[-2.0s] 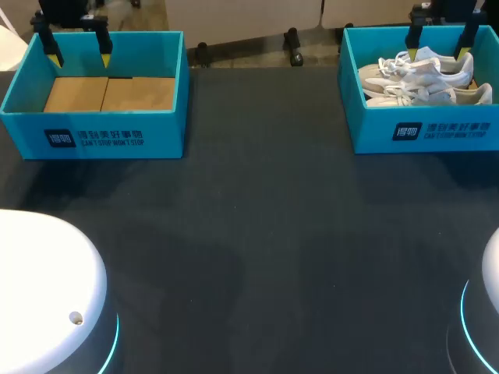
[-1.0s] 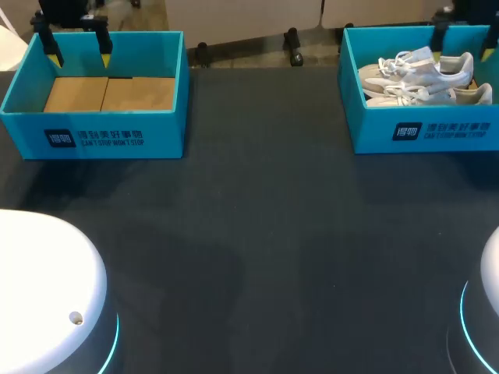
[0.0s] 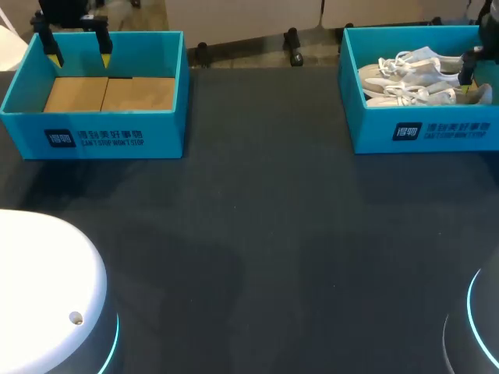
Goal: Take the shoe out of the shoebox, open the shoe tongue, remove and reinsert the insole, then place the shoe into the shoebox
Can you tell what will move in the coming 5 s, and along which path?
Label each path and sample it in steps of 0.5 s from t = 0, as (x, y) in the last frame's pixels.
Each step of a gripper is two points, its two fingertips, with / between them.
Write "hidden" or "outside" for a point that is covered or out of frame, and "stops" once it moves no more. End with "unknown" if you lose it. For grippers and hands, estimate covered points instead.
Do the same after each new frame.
white sneaker: (428, 104) (428, 104) (428, 103) (430, 101) (441, 87) (443, 65) (445, 48) (440, 49) (418, 53) (377, 63) (327, 91)
robot's right gripper: (465, 93)/outside (463, 101)/outside (468, 111)/(492, 110) (481, 111)/(486, 111) outside outside outside outside (491, 47)/(497, 47) (454, 59)/(459, 58) (404, 89)/(409, 88)

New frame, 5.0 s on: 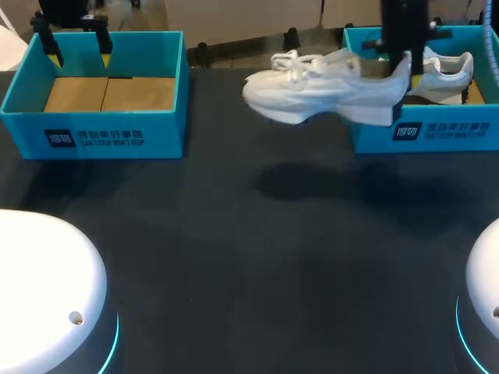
white sneaker: (327, 91) (291, 130) (270, 173) (248, 215) (244, 218) (247, 219) (253, 231) (253, 246) stops
robot's right gripper: (404, 89)/(409, 88) (372, 126)/(378, 126) (343, 179)/(349, 179) (337, 211)/(343, 210) (334, 212)/(341, 212) (331, 214)/(337, 213) (329, 228)/(334, 227) (328, 238)/(333, 237) (322, 240)/(335, 238) (297, 228)/(337, 212) (288, 219)/(319, 190)

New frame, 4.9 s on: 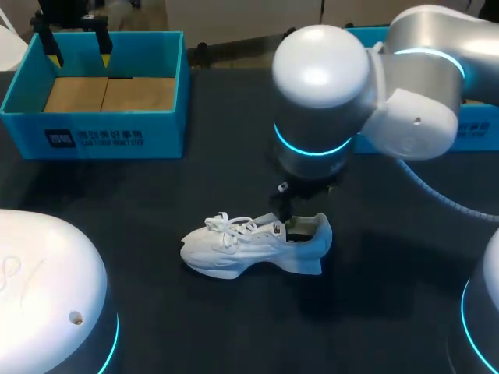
robot's right gripper: (288, 218)/(322, 191) (291, 224)/(311, 189) (288, 224)/(308, 190) (317, 231)/(329, 194) (346, 238)/(345, 198) (357, 249)/(352, 210) (368, 255)/(364, 216) (370, 256)/(365, 217) (351, 255)/(348, 216) (335, 259)/(334, 222) (323, 262)/(323, 226)

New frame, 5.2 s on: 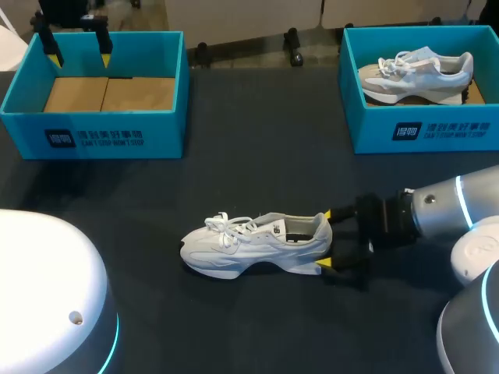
robot's left gripper: (64, 65)/(104, 64) (64, 65)/(104, 64) (64, 65)/(104, 64) (64, 65)/(104, 64) (64, 65)/(104, 64) (64, 65)/(104, 64) (64, 65)/(104, 64) (61, 81)/(104, 78) (76, 110)/(121, 107) (83, 143)/(131, 139) (102, 175)/(151, 172)
robot's right gripper: (318, 263)/(319, 227) (312, 262)/(312, 226) (304, 263)/(303, 228) (305, 261)/(304, 231) (310, 258)/(308, 228) stops

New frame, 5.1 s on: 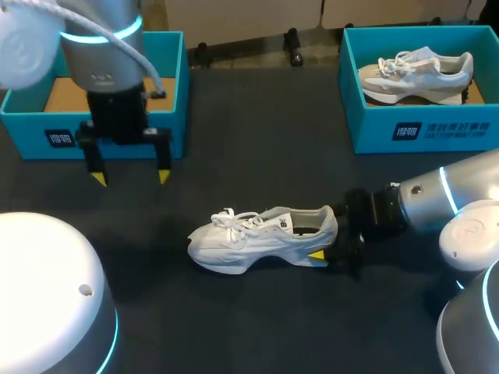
robot's left gripper: (109, 181)/(159, 179) (169, 191)/(216, 193) (213, 193)/(258, 197) (242, 199)/(286, 205) (256, 204)/(298, 214) (256, 210)/(296, 221) (244, 214)/(284, 225) (230, 211)/(270, 220) (217, 216)/(258, 223) (240, 219)/(252, 221) (235, 213)/(237, 214)

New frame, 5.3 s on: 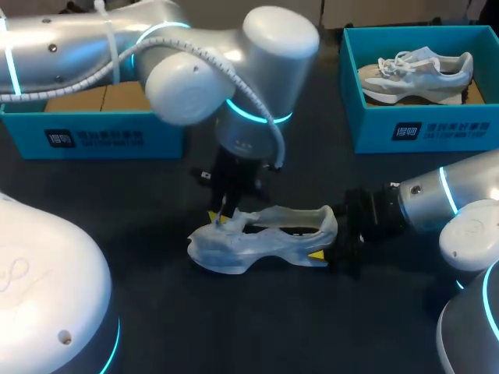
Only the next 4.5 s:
robot's left gripper: (216, 220)/(218, 221) (203, 225)/(205, 226) (181, 218)/(200, 224) (182, 193)/(219, 207) (202, 167)/(229, 190) (245, 163)/(252, 187) (265, 188)/(265, 189) (266, 191)/(266, 191) (277, 208)/(277, 209) (289, 225)/(289, 226)

